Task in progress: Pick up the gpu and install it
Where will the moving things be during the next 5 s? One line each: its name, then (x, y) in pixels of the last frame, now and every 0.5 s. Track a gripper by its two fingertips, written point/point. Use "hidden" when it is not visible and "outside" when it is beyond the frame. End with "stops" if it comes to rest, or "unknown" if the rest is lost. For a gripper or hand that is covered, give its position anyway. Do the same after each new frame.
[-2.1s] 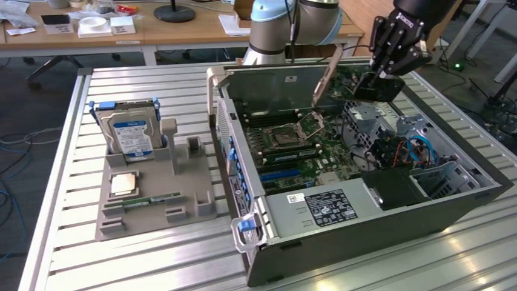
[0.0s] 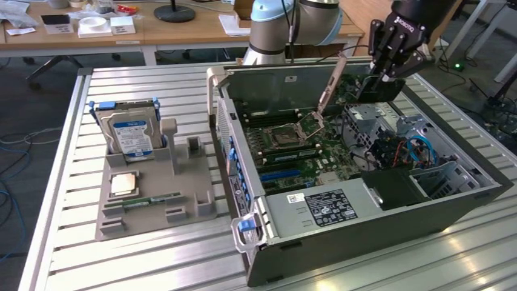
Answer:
green graphics card: (363, 86) (364, 86) (364, 86) (362, 87) (358, 88) (353, 90) (352, 91) stops
gripper: (371, 84)/(376, 89) (373, 84)/(378, 90) (374, 85)/(379, 90) (373, 85)/(378, 90) (367, 86)/(372, 91) (361, 86)/(366, 92) stops

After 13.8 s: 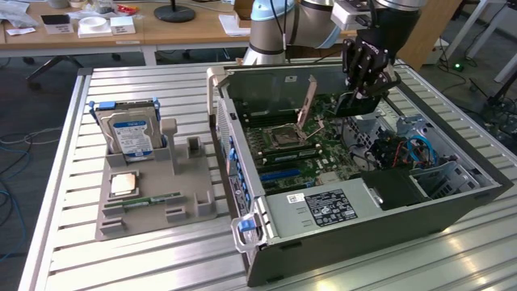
green graphics card: (341, 105) (341, 106) (340, 106) (340, 107) (339, 107) (339, 108) (337, 108) (336, 108) (334, 109) (332, 111) (330, 112)
gripper: (348, 100)/(352, 105) (348, 100)/(352, 106) (348, 101)/(352, 106) (348, 101)/(352, 106) (347, 102)/(351, 107) (347, 102)/(351, 108) (346, 102)/(351, 108) (345, 103)/(349, 108) (342, 103)/(347, 109) (340, 105)/(344, 111) (338, 107)/(342, 113)

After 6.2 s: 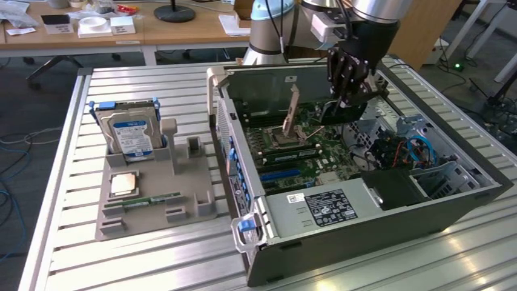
green graphics card: (326, 113) (324, 114) (322, 114) (321, 115) (321, 116) (320, 118) (319, 119) (318, 120) (317, 122) stops
gripper: (333, 108)/(337, 114) (332, 108)/(336, 114) (330, 109)/(334, 115) (329, 111)/(333, 117) (328, 111)/(332, 117) (328, 112)/(332, 118) (326, 114)/(330, 120) (326, 114)/(330, 120) (325, 116)/(329, 122) (324, 118)/(328, 124) (323, 120)/(327, 126)

